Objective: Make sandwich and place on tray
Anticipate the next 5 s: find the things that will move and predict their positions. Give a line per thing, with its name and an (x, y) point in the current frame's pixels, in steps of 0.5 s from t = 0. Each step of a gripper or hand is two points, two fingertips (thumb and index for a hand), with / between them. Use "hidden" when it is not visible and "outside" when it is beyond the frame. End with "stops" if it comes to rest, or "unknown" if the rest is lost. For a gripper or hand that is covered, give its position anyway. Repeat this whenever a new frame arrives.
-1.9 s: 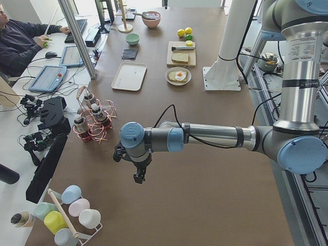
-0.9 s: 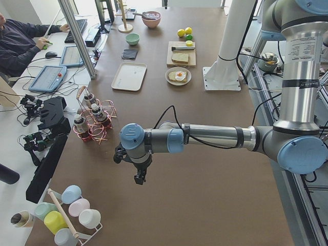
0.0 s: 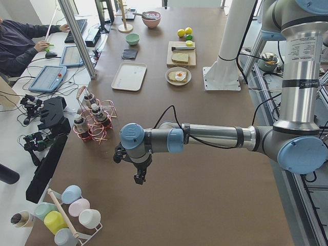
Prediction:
reacher tool with green handle: (50, 28) (50, 29) (50, 29) (49, 29) (48, 30) (47, 31) (46, 31) stops
hand on the left: (46, 42)/(50, 45) (46, 43)/(50, 46) (44, 42)/(48, 45) (43, 41)/(46, 44) (40, 41)/(43, 45) (38, 41)/(41, 45) (36, 42)/(39, 46) (35, 42)/(39, 46) (35, 42)/(39, 46) (35, 43)/(38, 47) (35, 45)/(38, 49)
robot's left gripper: (144, 180)/(150, 162) (142, 179)/(149, 161) (140, 177)/(147, 159) (134, 169)/(141, 152) (124, 153)/(133, 138) (127, 135)/(133, 121) (141, 114)/(144, 101) (150, 100)/(152, 88) (157, 93)/(158, 81) stops
robot's right gripper: (166, 10)/(166, 6) (165, 10)/(165, 6) (164, 10)/(164, 5) (161, 10)/(160, 6) (157, 15)/(154, 10) (155, 23)/(154, 20) (163, 32)/(162, 29) (173, 40)/(173, 37) (182, 51)/(183, 47) (185, 55)/(186, 53) (186, 56)/(187, 54)

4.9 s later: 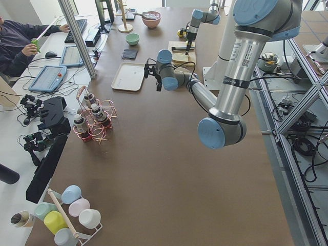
plain bread slice: (180, 58) (180, 58) (180, 58) (178, 56) (177, 53) (176, 61) (177, 67) (178, 72) (178, 73) (178, 74) hidden
robot's right gripper: (186, 56)/(187, 54) (187, 57)/(187, 55) (187, 57)/(188, 56) (186, 55)/(186, 55) (182, 50)/(182, 49) (181, 58)/(181, 57) (184, 67)/(184, 67) (185, 68)/(185, 68) (185, 69)/(185, 68) (183, 69)/(184, 66) (172, 61)/(173, 57)

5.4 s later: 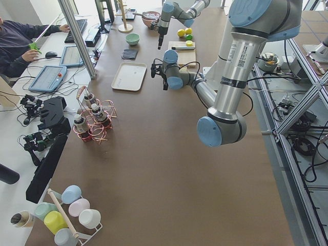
plain bread slice: hidden hidden hidden (178, 74) (178, 74) (178, 74) (174, 72) (169, 70) (163, 69) (149, 69) (135, 70)
round white plate: (178, 76) (178, 76) (178, 76) (178, 76) (178, 76) (178, 76) (174, 75) (170, 73) (163, 72) (149, 72) (136, 72)
bread slice with fried egg: hidden hidden hidden (178, 76) (178, 76) (178, 76) (174, 75) (169, 73) (163, 72) (149, 72) (136, 73)
hand on the left: (35, 50)/(39, 53) (35, 50)/(39, 53) (35, 50)/(39, 53) (35, 50)/(39, 53) (35, 50)/(39, 53) (35, 51)/(38, 54) (32, 49)/(35, 52) (29, 47)/(31, 50) (25, 46)/(28, 49) (23, 45)/(26, 49) (20, 45)/(24, 49)
robot's left gripper: (164, 90)/(165, 78) (171, 90)/(171, 79) (177, 89)/(178, 79) (176, 87)/(176, 81) (176, 88)/(176, 83) (175, 88)/(176, 84) (176, 86)/(176, 85) (173, 83)/(173, 83) (161, 79)/(161, 79) (142, 76)/(142, 76) (131, 77)/(131, 77)
robot's right gripper: (159, 51)/(160, 46) (148, 30)/(147, 24) (150, 12)/(148, 7) (154, 10)/(152, 5) stops

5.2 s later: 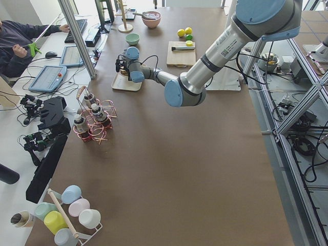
hand on the left: (19, 45)/(24, 49) (20, 46)/(24, 50) (20, 46)/(24, 50) (20, 44)/(23, 48) (18, 44)/(20, 48) (20, 46)/(22, 49) (23, 47)/(26, 51) (28, 49)/(31, 52) (33, 51)/(36, 54) stops
robot's left gripper: (129, 79)/(130, 79) (129, 81)/(129, 80) (128, 82)/(129, 73) (138, 83)/(138, 72) (145, 95)/(146, 84) (141, 126)/(145, 114) (135, 162)/(143, 146) (129, 174)/(138, 156) (139, 189)/(146, 171) (145, 195)/(152, 176) (146, 196)/(152, 177)
robot's right gripper: (156, 10)/(154, 5) (156, 10)/(154, 5) (157, 10)/(155, 6) (158, 11)/(157, 6) (162, 10)/(161, 5) (163, 9)/(163, 4) stops

